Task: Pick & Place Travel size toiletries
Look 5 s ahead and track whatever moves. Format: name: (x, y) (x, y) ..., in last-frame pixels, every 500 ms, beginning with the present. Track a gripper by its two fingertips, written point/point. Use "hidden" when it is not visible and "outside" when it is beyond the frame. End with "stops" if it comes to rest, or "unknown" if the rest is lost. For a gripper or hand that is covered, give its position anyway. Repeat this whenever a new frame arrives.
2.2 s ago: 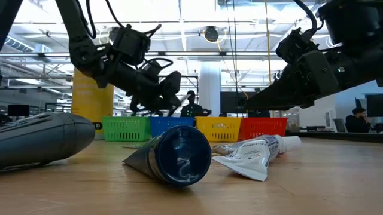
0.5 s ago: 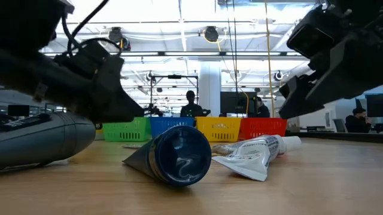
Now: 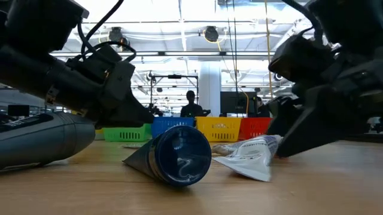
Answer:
white-capped toothpaste tube: (257, 146) (247, 106) (256, 100) hidden hidden hidden hidden hidden hidden hidden hidden
white printed toothpaste tube: (251, 157) (259, 157) (259, 157) (259, 157) (259, 157) (259, 157) (257, 150) (246, 156) (230, 102) (252, 99) hidden
robot's right gripper: (279, 151)/(262, 149) (251, 115)/(249, 116) (258, 98)/(261, 98) (261, 117)/(265, 117) (230, 78)/(234, 82) (240, 56)/(227, 72) (297, 125)/(241, 139) (256, 157)/(235, 155) (228, 74)/(230, 73) (265, 111)/(268, 110) (259, 112)/(266, 110)

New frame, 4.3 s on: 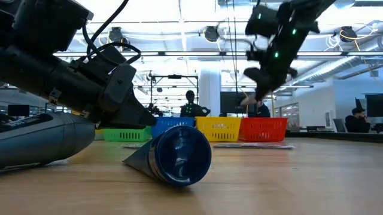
robot's left gripper: (149, 125)/(157, 121) (149, 125)/(157, 121) (149, 125)/(158, 121) (149, 125)/(158, 121) (150, 125)/(158, 121) (150, 125)/(158, 122) (150, 125)/(158, 122) (150, 124)/(159, 121) (151, 125)/(160, 121) (151, 124)/(160, 121) (175, 89)/(182, 83)
robot's right gripper: (259, 96)/(261, 95) (265, 117)/(270, 115) (241, 83)/(246, 87) (260, 90)/(265, 88) (270, 112)/(270, 111) (257, 107)/(258, 107) (244, 87)/(243, 87) (264, 131)/(256, 129) (267, 160)/(261, 155) (267, 156)/(262, 153) (250, 109)/(246, 109)

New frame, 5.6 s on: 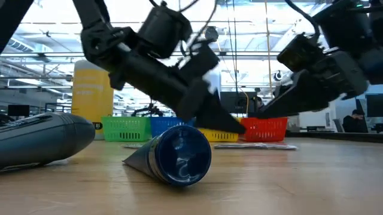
plastic-wrapped toothbrush: (256, 146) (256, 146) (256, 146) (241, 136) hidden hidden hidden hidden hidden hidden hidden
robot's left gripper: (237, 125)/(245, 129) (235, 151)/(242, 154) (233, 157)/(236, 160) (232, 142)/(235, 144) (174, 75)/(180, 76) (172, 97)/(180, 96) (171, 116)/(183, 115) (173, 98)/(186, 96) (145, 104)/(153, 103) (67, 88)/(74, 71) (34, 84)/(57, 36)
robot's right gripper: (263, 113)/(257, 116) (270, 111)/(264, 113) (270, 111)/(264, 113) (270, 112)/(264, 113) (272, 110)/(266, 111) (283, 115)/(277, 117) (284, 118)/(279, 119) (285, 120)/(280, 121) (284, 116)/(279, 119) (276, 103)/(271, 105) (273, 96)/(268, 100)

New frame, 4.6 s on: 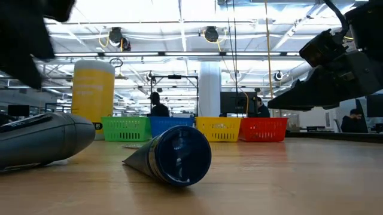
gray bottle: (41, 140) (41, 140) (37, 140) (22, 138) (42, 124) (158, 106) (199, 110) (171, 133) (175, 130) (180, 127) (189, 115)
robot's left gripper: (49, 87)/(58, 63) (24, 104)/(55, 60) (23, 154)/(68, 127) (24, 161)/(40, 168) (43, 141)/(53, 143) (172, 96)/(185, 90) (213, 74)/(220, 72) (209, 74)/(215, 75) (162, 115)/(157, 120) (161, 134)/(160, 138) (200, 98)/(208, 94)
robot's right gripper: (274, 103)/(270, 105) (273, 94)/(267, 98) (273, 94)/(267, 98) (273, 96)/(268, 100) (274, 100)/(269, 103) (274, 100)/(269, 103) (274, 99)/(269, 103) (275, 101)/(269, 105) stops

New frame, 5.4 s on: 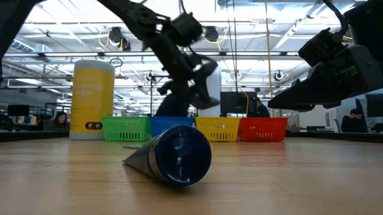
gray bottle: (197, 100) (209, 117) hidden hidden hidden hidden hidden hidden hidden hidden hidden
flat clear toiletry packet: (158, 146) (158, 146) (158, 146) (158, 146) (158, 146) (158, 146) (154, 145) (149, 146) stops
robot's left gripper: (199, 103)/(208, 100) (202, 116)/(213, 113) (205, 93)/(221, 87) (166, 87)/(180, 85) (167, 134)/(156, 136) (159, 154)/(148, 158) (154, 164)/(149, 166) (168, 110)/(166, 109) (154, 117)/(148, 116) (144, 137)/(134, 140) (148, 154)/(139, 158)
robot's right gripper: (274, 101)/(269, 104) (275, 103)/(270, 106) (275, 103)/(270, 107) (277, 108)/(272, 112) stops

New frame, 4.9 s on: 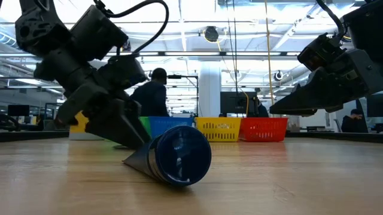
flat clear toiletry packet: (149, 146) (150, 146) (165, 130) hidden hidden hidden hidden hidden hidden hidden hidden
dark blue tube: (169, 156) (169, 156) (169, 156) (169, 156) (169, 156) (169, 156) (169, 156) (169, 156) (169, 156) (175, 156) (167, 131)
robot's left gripper: (150, 148)/(141, 152) (144, 158)/(138, 161) (157, 143)/(153, 144) (179, 96)/(183, 94) (178, 98)/(186, 97) (177, 106)/(188, 103) (195, 79)/(196, 73) (169, 98)/(149, 93) (174, 146)/(116, 150) (197, 178)/(141, 196) (182, 164)/(165, 171)

